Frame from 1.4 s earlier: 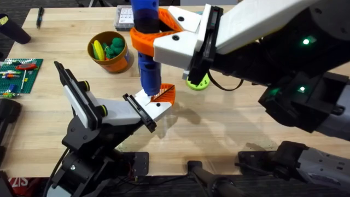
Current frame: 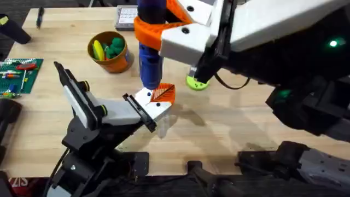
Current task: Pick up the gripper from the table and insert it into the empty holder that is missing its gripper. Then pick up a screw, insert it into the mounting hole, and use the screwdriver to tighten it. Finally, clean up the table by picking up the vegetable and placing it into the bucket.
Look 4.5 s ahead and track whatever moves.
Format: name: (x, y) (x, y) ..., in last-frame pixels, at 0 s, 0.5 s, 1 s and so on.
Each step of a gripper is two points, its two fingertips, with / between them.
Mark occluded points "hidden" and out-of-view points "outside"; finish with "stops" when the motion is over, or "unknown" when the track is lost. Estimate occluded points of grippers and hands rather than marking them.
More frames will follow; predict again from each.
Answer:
blue electric screwdriver: (151, 34) (149, 34) (146, 35) (145, 36) (145, 36) (146, 38) (146, 39) (148, 36) (153, 25) (158, 13)
right gripper: (136, 22)/(143, 5) (133, 25)/(140, 7) (130, 28)/(137, 9) (130, 28)/(137, 9) (130, 27)/(137, 9) (130, 29)/(137, 10) (130, 30)/(137, 12) (130, 31)/(137, 14) outside outside

